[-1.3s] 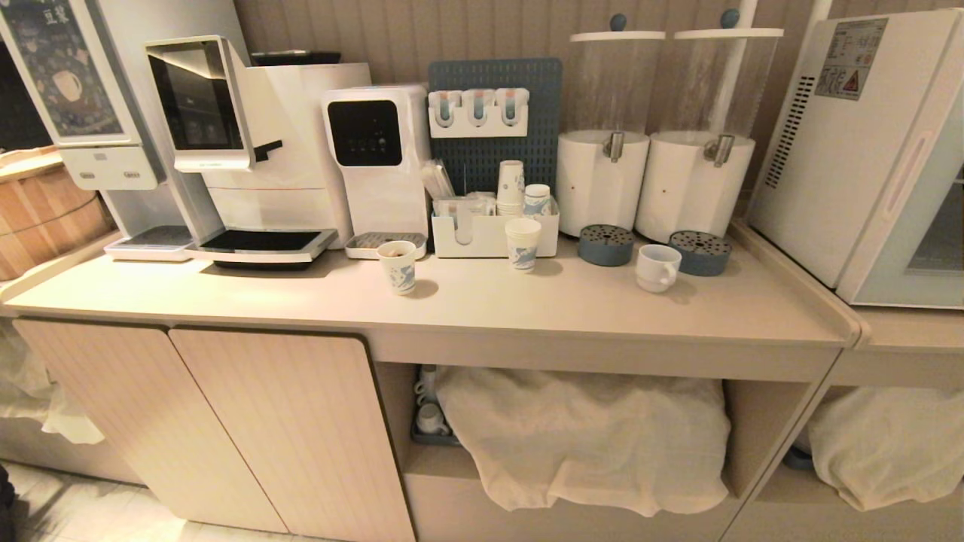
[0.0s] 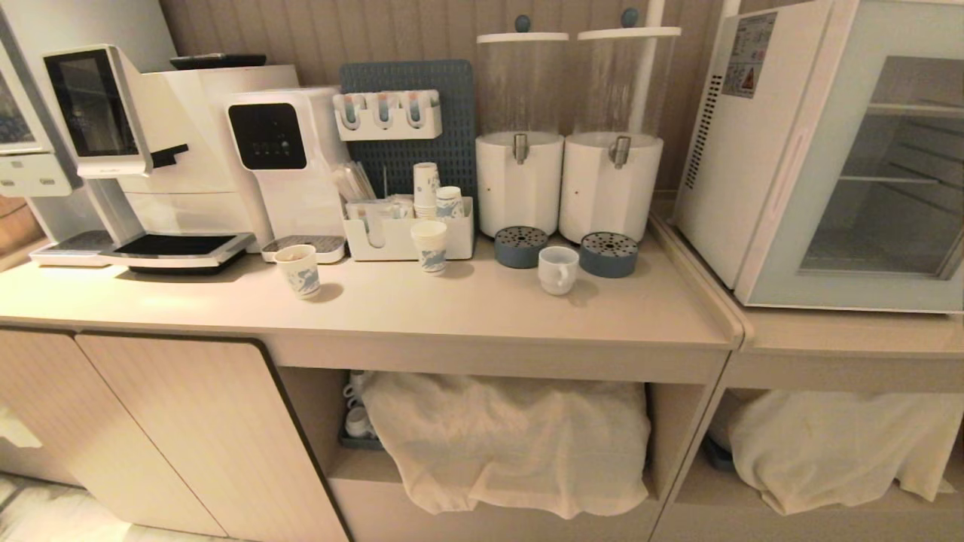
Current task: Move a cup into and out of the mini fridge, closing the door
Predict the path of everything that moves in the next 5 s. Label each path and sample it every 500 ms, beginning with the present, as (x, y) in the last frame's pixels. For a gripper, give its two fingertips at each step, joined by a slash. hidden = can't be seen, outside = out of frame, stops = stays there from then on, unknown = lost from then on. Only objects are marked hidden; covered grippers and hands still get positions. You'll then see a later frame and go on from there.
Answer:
mini fridge glass door: (881, 169) (834, 166) (787, 164) (736, 163) (671, 163) (604, 163) (567, 163) (570, 166) stops

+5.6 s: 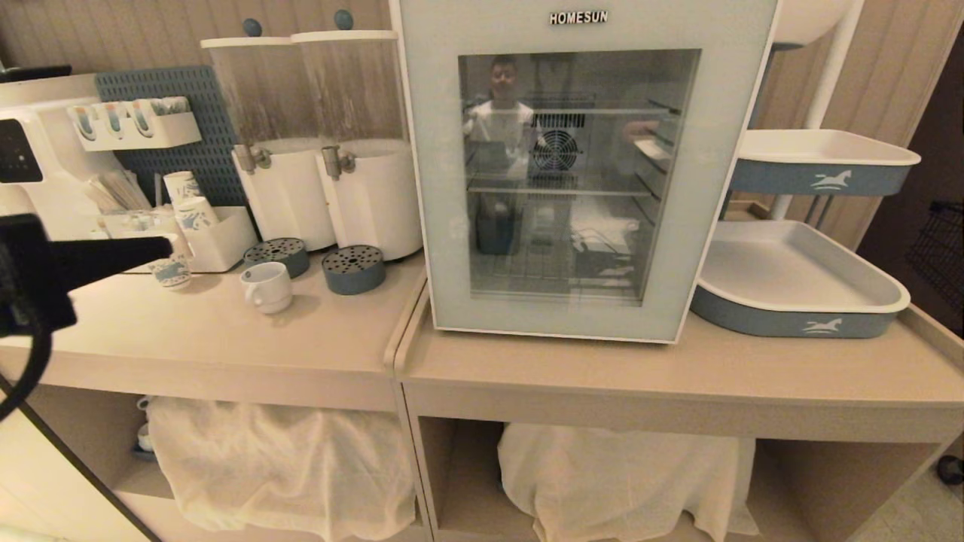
robot's left gripper: (165, 242)/(169, 241) (265, 182)/(266, 182) (349, 186)/(354, 188) (389, 212)/(397, 224) (396, 213)/(406, 228) (402, 210)/(406, 225) (413, 212)/(417, 230) (422, 215)/(427, 234) (405, 213)/(410, 231) (412, 210)/(422, 229) (420, 216)/(430, 235)

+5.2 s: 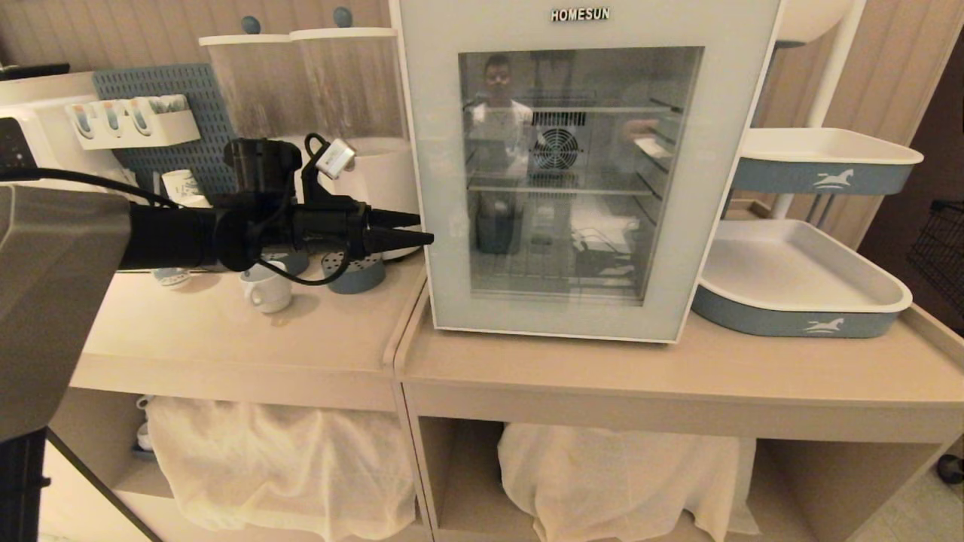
mini fridge glass door: (574, 169) (574, 169) (574, 169) (577, 171) (583, 176) (594, 189) (620, 206) (659, 226) (693, 244) stops
robot's left gripper: (422, 216)/(432, 234) (433, 220)/(443, 240) (440, 232)/(441, 245) (438, 236)/(436, 249) (443, 251)/(438, 270) (451, 269)/(448, 309) (525, 308)/(559, 406) (646, 394)/outside outside (560, 382)/outside (519, 256)/(594, 328)

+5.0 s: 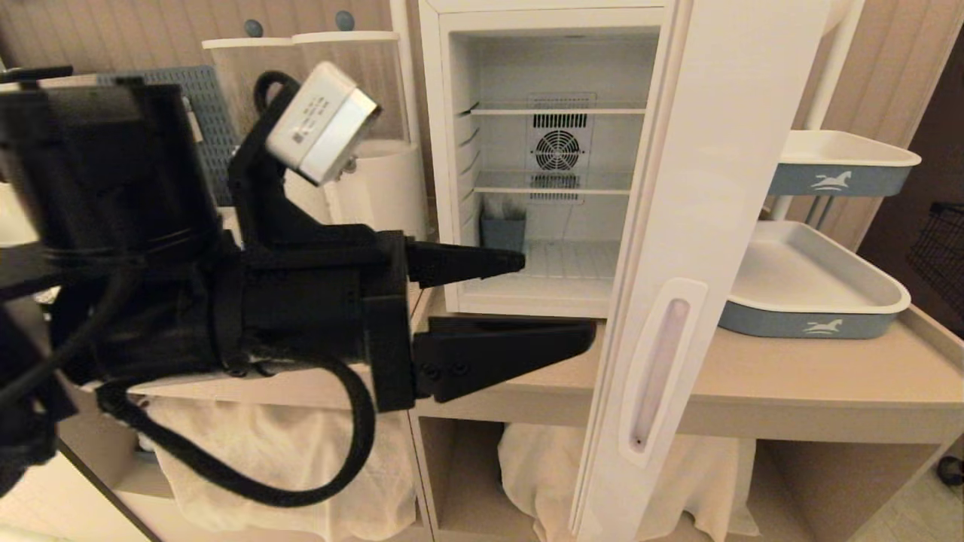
mini fridge glass door: (693, 241) (693, 241) (727, 242) (831, 248) (838, 259) stops
robot's left gripper: (519, 256)/(594, 328) (588, 277)/(655, 335) (659, 267)/(775, 302) (833, 320)/outside (814, 403)/outside (671, 434)/outside (374, 317)/(377, 318) (112, 286)/(116, 285) outside outside outside

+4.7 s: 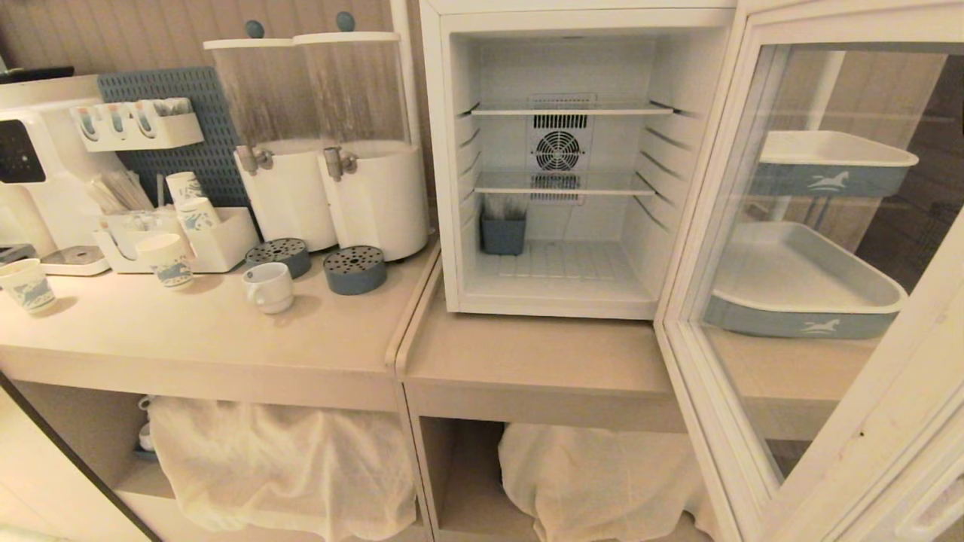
mini fridge glass door: (838, 259) (838, 259) (835, 257) (817, 239) (798, 222) (800, 206) (847, 205) (882, 207) (904, 210) (923, 220) (938, 240)

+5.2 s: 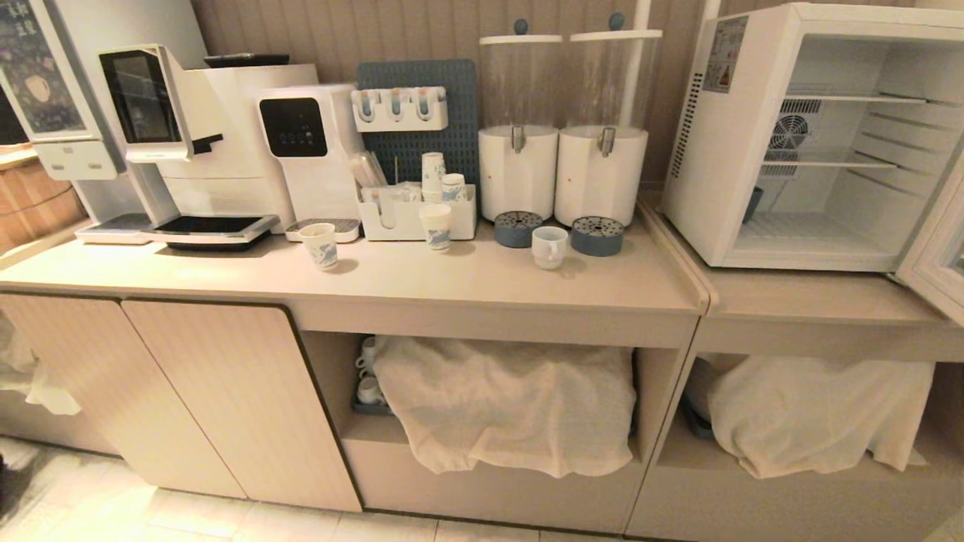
mini fridge glass door: (943, 248) (944, 250) (949, 258) (955, 268) hidden hidden hidden hidden hidden hidden hidden
robot's right gripper: outside outside outside outside outside outside outside outside outside outside (819, 382)/(819, 381)

